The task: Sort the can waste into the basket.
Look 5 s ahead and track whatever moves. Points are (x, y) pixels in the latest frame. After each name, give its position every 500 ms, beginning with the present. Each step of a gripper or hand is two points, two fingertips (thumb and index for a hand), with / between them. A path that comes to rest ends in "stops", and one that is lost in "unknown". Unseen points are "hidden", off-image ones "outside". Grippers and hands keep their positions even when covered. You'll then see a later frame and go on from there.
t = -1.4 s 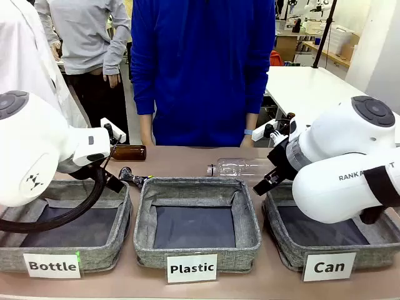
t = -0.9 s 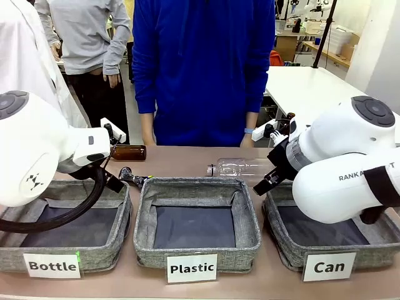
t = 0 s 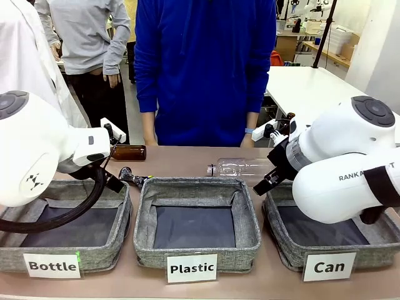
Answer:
brown glass bottle: (284, 140) (284, 140) (284, 140) (284, 140) (284, 140) (284, 140) (284, 140) (258, 129) (218, 116) (189, 125) (118, 169)
hand on the left: (155, 148)/(151, 154) (155, 148)/(151, 154) (155, 148)/(151, 154) (155, 148)/(152, 154) (155, 148)/(151, 154) (155, 148)/(151, 155) (155, 148)/(151, 155) (159, 145)/(155, 152) (184, 117)/(187, 137) (191, 119)/(183, 138) (132, 160)/(106, 169)
hand on the right: (241, 147)/(244, 153) (241, 147)/(245, 153) (241, 146)/(245, 153) (241, 146)/(245, 152) (242, 146)/(247, 150) (268, 137)/(265, 142) (283, 136)/(286, 148) (253, 127)/(245, 134) (212, 112)/(204, 117) (213, 116)/(203, 128) (235, 140)/(238, 146)
robot's left gripper: (119, 191)/(97, 176) (124, 188)/(102, 174) (67, 169)/(62, 165) outside outside outside outside (96, 135)/(73, 137) (97, 136)/(76, 137) (123, 132)/(99, 132) (36, 129)/(22, 135)
robot's right gripper: (275, 176)/(255, 191) (280, 166)/(259, 181) (344, 157)/(327, 150) outside outside outside stops

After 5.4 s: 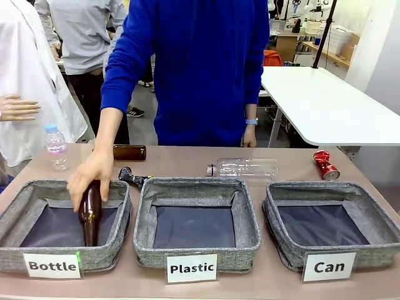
large clear plastic bottle: (244, 171) (244, 171) (244, 171) (244, 171) (244, 171) (244, 171) (244, 171) (244, 171) (244, 171) (242, 165) (239, 156)
hand on the left: (105, 200)/(76, 210) (121, 171)/(99, 176) (160, 149)/(149, 152) (168, 144)/(163, 149) (157, 145)/(152, 151) (155, 146)/(150, 152) (157, 147)/(152, 153) (161, 146)/(156, 152) (167, 146)/(163, 152) stops
hand on the right: (244, 146)/(249, 148) (252, 146)/(256, 150) (254, 147)/(258, 152) (242, 146)/(246, 152) (233, 146)/(237, 151) (232, 146)/(237, 152) (233, 146)/(238, 151) (233, 144)/(239, 149) (229, 140)/(237, 148) (226, 139)/(234, 152) (224, 139)/(232, 158)
robot's left gripper: outside outside outside (99, 130)/(78, 127) (141, 155)/(120, 147) (142, 152)/(121, 144) (143, 168)/(138, 152) (124, 177)/(140, 158) (133, 172)/(147, 153) (130, 180)/(143, 161) (130, 184)/(143, 168)

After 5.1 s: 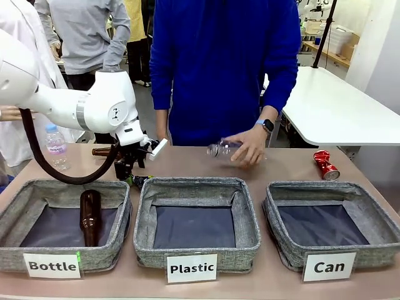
large clear plastic bottle: (238, 154) (232, 114) (231, 134) (217, 182) (195, 229) (201, 228) stops
crushed black can: (136, 179) (137, 179) (141, 169) (121, 155) (97, 172) (123, 163) (127, 156) (150, 141) (280, 166) (309, 185) (311, 198)
hand on the left: (169, 145)/(165, 151) (169, 146)/(165, 152) (167, 144)/(162, 151) (167, 144)/(163, 151) (167, 145)/(163, 151) (163, 146)/(159, 152) (155, 147)/(151, 154) (148, 149)/(143, 155) outside outside outside
hand on the right: (223, 139)/(232, 159) (248, 112)/(216, 117) (253, 133)/(235, 159) (247, 163)/(234, 194) (252, 159)/(240, 188) (249, 143)/(235, 165) (240, 145)/(237, 158) (232, 147)/(237, 153) outside outside outside
robot's left gripper: (130, 185)/(143, 170) (130, 187)/(140, 177) (135, 178)/(137, 174) (113, 163)/(115, 160) (86, 189)/(89, 185) (119, 180)/(123, 176) (109, 177)/(112, 173) (157, 156)/(159, 154) (281, 184)/(280, 181) (333, 203)/(330, 199) (313, 207)/(312, 199)

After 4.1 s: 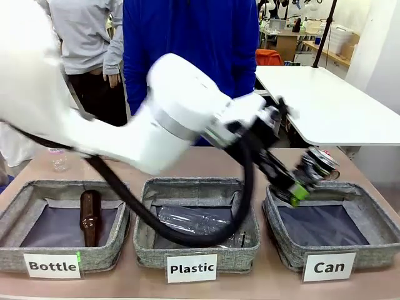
small water bottle with blue cap: (57, 149) (58, 148) (58, 148) (59, 148) (60, 147) (77, 144) (156, 130) (191, 130) (198, 146) (201, 169) (204, 192)
crushed black can: (308, 174) (309, 187) (311, 200) (313, 213) (314, 226) (316, 236) stops
hand on the left: outside outside outside outside outside (82, 144)/(68, 138) (160, 121)/(168, 134) (194, 118)/(203, 137) (205, 136)/(208, 152) (199, 134)/(200, 146) (193, 133)/(191, 141)
hand on the right: outside outside outside outside outside (246, 147)/(250, 153) (244, 148)/(248, 154) (244, 148)/(249, 154) (245, 148)/(249, 154) (241, 148)/(246, 154) (238, 147)/(242, 154)
robot's left gripper: (300, 193)/(298, 190) (332, 202)/(330, 198) (313, 209)/(311, 195) (316, 205)/(314, 185) (321, 203)/(316, 183) (316, 174)/(300, 165) (210, 110)/(208, 123) (91, 95)/(97, 121) (36, 121)/(46, 148) (50, 115)/(59, 142) (48, 115)/(57, 142)
robot's right gripper: outside outside outside outside outside outside outside (357, 165)/(371, 121) (322, 168)/(329, 126) (325, 166)/(333, 124) (325, 166)/(333, 124)

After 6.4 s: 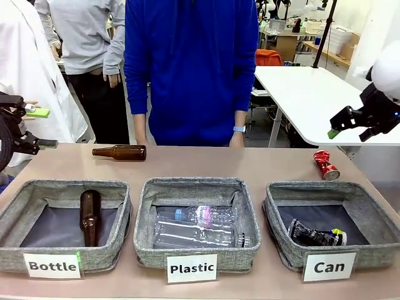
brown glass bottle: (123, 152) (123, 152) (123, 152) (123, 153) (128, 149) (140, 139) (101, 168) (59, 222) (58, 228) stops
crushed red can: (326, 165) (326, 165) (326, 165) (326, 165) (326, 165) (325, 165) (327, 165) (327, 165) (331, 160) (341, 148) (346, 162)
hand on the left: (148, 146)/(144, 152) (152, 146)/(148, 152) (159, 144)/(155, 150) (141, 145)/(137, 156) (130, 141)/(132, 156) (132, 131)/(148, 147) (98, 150)/(107, 174) (77, 204)/(47, 220) (75, 205)/(55, 223) (91, 185)/(64, 194) (142, 156)/(130, 161)
hand on the right: (230, 146)/(235, 152) (234, 147)/(238, 153) (238, 148)/(242, 154) (243, 148)/(247, 154) (246, 148)/(250, 155) (245, 149)/(249, 155) (244, 148)/(248, 154) (243, 146)/(247, 152) (242, 146)/(247, 152) (239, 146)/(243, 152) (231, 146)/(236, 152)
robot's left gripper: (49, 116)/(57, 143) (49, 116)/(57, 143) (49, 116)/(57, 143) (49, 116)/(57, 143) (49, 116)/(57, 143) (49, 116)/(57, 143) (49, 116)/(57, 143) (2, 111)/(16, 140) outside outside (23, 151)/(40, 172)
robot's right gripper: (358, 141)/(329, 137) (365, 140)/(334, 137) (352, 154)/(325, 153) (335, 167)/(310, 166) (329, 166)/(311, 165) (323, 168)/(315, 168) (325, 169)/(318, 168) (326, 168)/(318, 168) (326, 165)/(319, 165) (343, 144)/(335, 143) (346, 157)/(344, 159)

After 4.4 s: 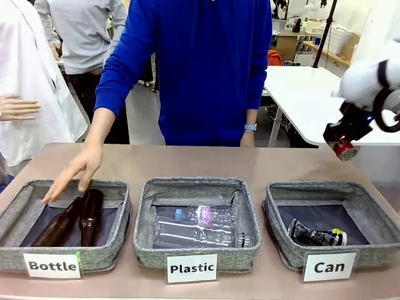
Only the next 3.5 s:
crushed red can: (341, 146) (345, 159) (351, 173) (355, 183) (337, 206) (326, 221) stops
hand on the left: (81, 191)/(51, 201) (132, 162)/(116, 168) (157, 145)/(151, 150) (150, 146)/(145, 153) (149, 147)/(144, 154) (152, 148)/(148, 155) (163, 148)/(159, 155) (171, 147)/(167, 154)
hand on the right: (241, 146)/(245, 152) (232, 146)/(237, 152) (228, 146)/(233, 152) (228, 146)/(233, 152) (230, 147)/(235, 153) (234, 148)/(239, 154) (242, 149)/(246, 155) (248, 149)/(252, 155)
robot's left gripper: outside (11, 140)/(29, 163) (34, 167)/(49, 184) (29, 161)/(45, 179) stops
robot's right gripper: (339, 147)/(331, 147) (350, 149)/(346, 151) (342, 182)/(347, 188) (346, 187)/(355, 194) (341, 177)/(362, 194) (343, 175)/(351, 186) (348, 170)/(348, 152) (350, 167)/(356, 140)

